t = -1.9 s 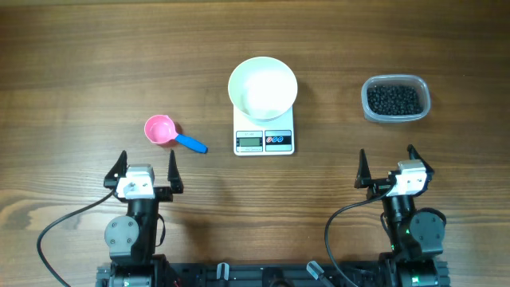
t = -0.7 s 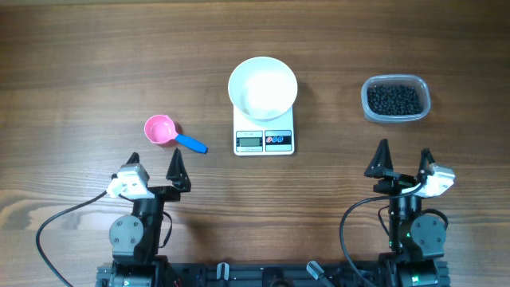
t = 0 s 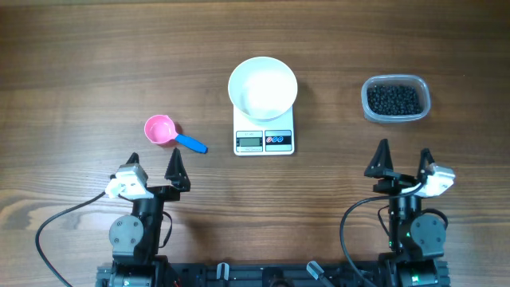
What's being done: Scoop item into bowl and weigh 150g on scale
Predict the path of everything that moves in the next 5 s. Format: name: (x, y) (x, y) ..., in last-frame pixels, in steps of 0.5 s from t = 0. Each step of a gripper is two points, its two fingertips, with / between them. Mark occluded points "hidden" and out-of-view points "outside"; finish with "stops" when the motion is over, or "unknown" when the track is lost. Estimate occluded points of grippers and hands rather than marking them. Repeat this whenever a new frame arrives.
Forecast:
pink scoop with blue handle: (171, 133) (171, 133) (171, 133) (171, 133) (172, 134) (172, 116) (204, 99) (235, 99) (248, 104) (248, 101) (329, 77)
robot's left gripper: (137, 153)/(176, 149) (140, 155)/(176, 148) (118, 120)/(156, 105) (124, 119)/(152, 109) (142, 121)/(156, 118) (157, 127)/(157, 127) (167, 87)/(167, 87) (215, 95)/(215, 95) (229, 99)/(229, 99) (213, 91)/(247, 99) (235, 118)/(247, 121)
robot's right gripper: (384, 140)/(423, 149) (361, 146)/(398, 150) (350, 118)/(391, 121) (328, 107)/(363, 106) (327, 107)/(362, 106) (326, 108)/(360, 107) (292, 85)/(313, 82) (265, 110)/(276, 105) (260, 109)/(264, 108) (265, 104)/(266, 104) (347, 85)/(347, 85)

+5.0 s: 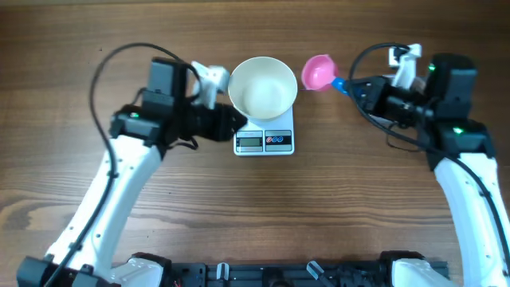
pink scoop with blue handle: (329, 77) (333, 79) (334, 81) (334, 83) (334, 86) stops
robot's left gripper: (235, 118)/(247, 121) (277, 153)/(278, 153) (276, 144)/(276, 144) (274, 140)/(274, 140) (272, 137)/(272, 137) (272, 137)/(272, 137) (272, 137)/(272, 137) (271, 138)/(271, 138) (270, 139)/(270, 139) (267, 131)/(274, 131) (267, 139)/(276, 140)
robot's right gripper: (347, 85)/(347, 85) (352, 86)/(352, 86) (351, 90)/(352, 90) (351, 91)/(352, 91) (351, 93)/(351, 93) stops

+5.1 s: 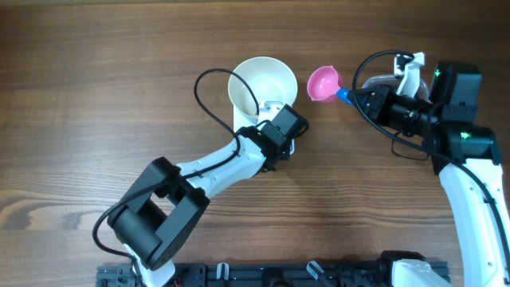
pink scoop with blue handle: (334, 88) (335, 88) (352, 85) (360, 81) (372, 70) (387, 59) (385, 63) (383, 66) (382, 68) stops
robot's left gripper: (269, 140)/(273, 140) (270, 139)/(270, 139) (235, 111)/(235, 111) (250, 121)/(250, 121) (101, 74)/(111, 64) (84, 73)/(89, 67) (163, 86)/(198, 74) (196, 120)/(231, 134) (196, 121)/(231, 135) (190, 134)/(229, 153) (209, 154)/(241, 173)
robot's right gripper: (351, 95)/(351, 95) (351, 95)/(352, 95) (365, 92)/(365, 92) (367, 91)/(368, 91) (385, 79)/(386, 79) (390, 64)/(391, 65) (392, 73)/(393, 73) (390, 70)/(391, 70) (388, 76)/(389, 76) stops

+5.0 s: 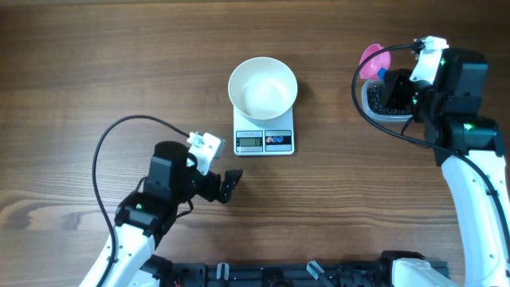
pink scoop with blue handle: (380, 69) (379, 73) (390, 81) (421, 88) (418, 95) (410, 100) (408, 103) (416, 104) (418, 94) (357, 71) (290, 64)
robot's right gripper: (387, 75)/(388, 75) (387, 78)/(387, 78) (390, 88)/(391, 88) (426, 101)/(427, 101) (409, 101)/(410, 101) (394, 106)/(395, 106) (407, 109)/(407, 110) (416, 113)/(417, 113) (433, 106)/(433, 107) (377, 77)/(377, 77) (289, 80)/(290, 80)

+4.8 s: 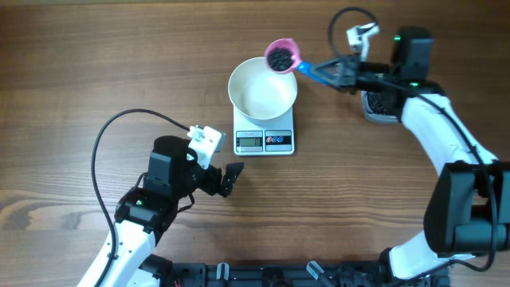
pink scoop with blue handle: (293, 62) (284, 67) (275, 73) (271, 67) (393, 77) hidden hidden (395, 101) (404, 101) (363, 90) (310, 76)
robot's right gripper: (308, 71)/(308, 71) (284, 82)/(285, 82) (286, 82)/(287, 82) (279, 80)/(280, 80) (397, 87)/(398, 87) (416, 106)/(417, 106) (393, 104)/(393, 104) (394, 105)/(395, 105) (414, 107)/(414, 108) (419, 103)/(420, 103) (342, 83)/(342, 83)

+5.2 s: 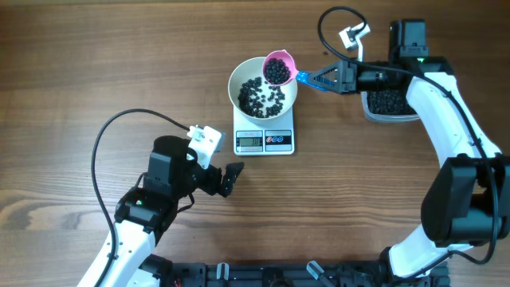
pink scoop with blue handle: (289, 71) hidden hidden hidden hidden (417, 90) (405, 96) (396, 101) (397, 99) (401, 98) (400, 90)
robot's right gripper: (310, 79)/(310, 79) (295, 81)/(295, 81) (278, 80)/(278, 80) (276, 80)/(276, 79) (301, 60)/(302, 59) (424, 94)/(425, 94) (418, 101)/(419, 101) (388, 104)/(389, 104) (401, 101)/(402, 101) (411, 101)/(411, 101) (417, 97)/(417, 97)

